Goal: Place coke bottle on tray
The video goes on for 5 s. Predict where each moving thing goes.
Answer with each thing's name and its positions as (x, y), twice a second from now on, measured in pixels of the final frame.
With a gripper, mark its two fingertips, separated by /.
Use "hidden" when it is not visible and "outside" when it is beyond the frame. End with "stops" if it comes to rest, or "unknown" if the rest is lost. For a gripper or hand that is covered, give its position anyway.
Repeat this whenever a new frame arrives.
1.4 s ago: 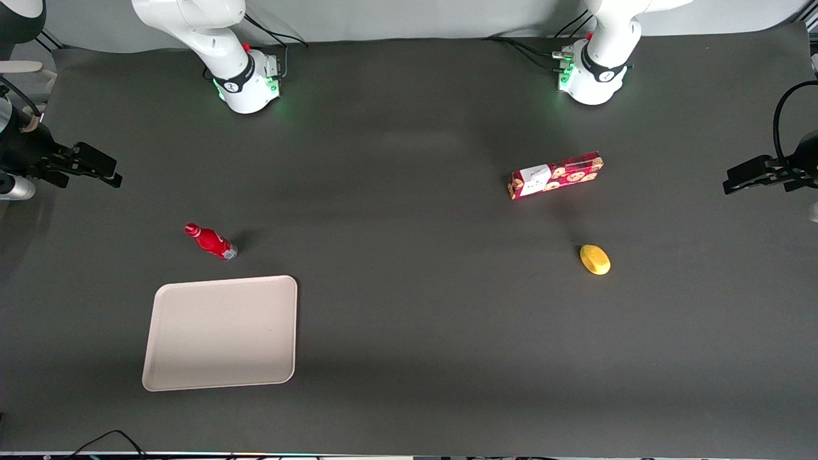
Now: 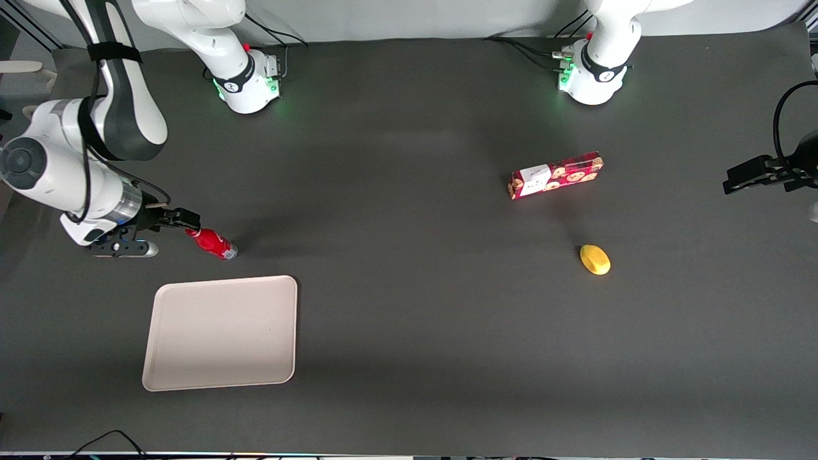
red coke bottle: (213, 243) (213, 243) (213, 243) (213, 243) (210, 245) (152, 239) (105, 253) (97, 297) (134, 338) (146, 347) (149, 350)
gripper: (161, 228)/(197, 228) (179, 231)/(213, 231) (185, 232)/(219, 231) (196, 234)/(211, 234) (193, 236)/(206, 236) (135, 221)/(152, 222) (74, 234)/(94, 235) (61, 299)/(80, 300) (111, 336)/(127, 336) (125, 340)/(140, 341) (128, 343)/(143, 343)

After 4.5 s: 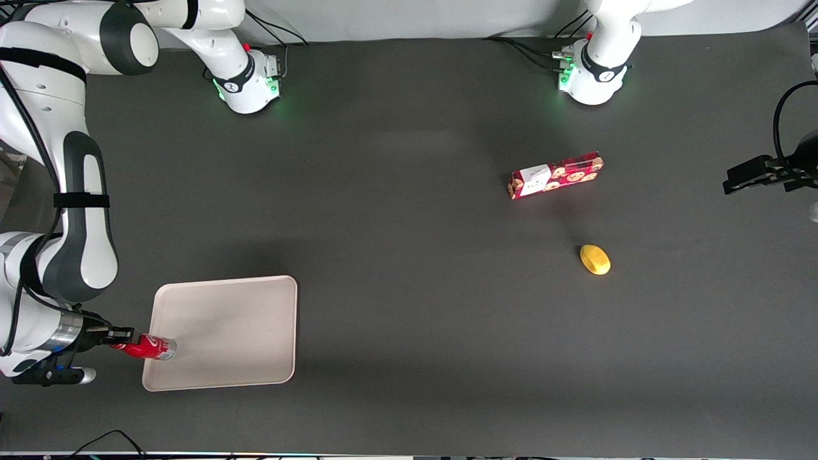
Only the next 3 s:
gripper: (125, 341)/(140, 341) (128, 343)/(143, 343) (116, 345)/(148, 345) (87, 340)/(130, 339) (71, 268)/(118, 264) (87, 203)/(134, 199) (90, 192)/(136, 189)

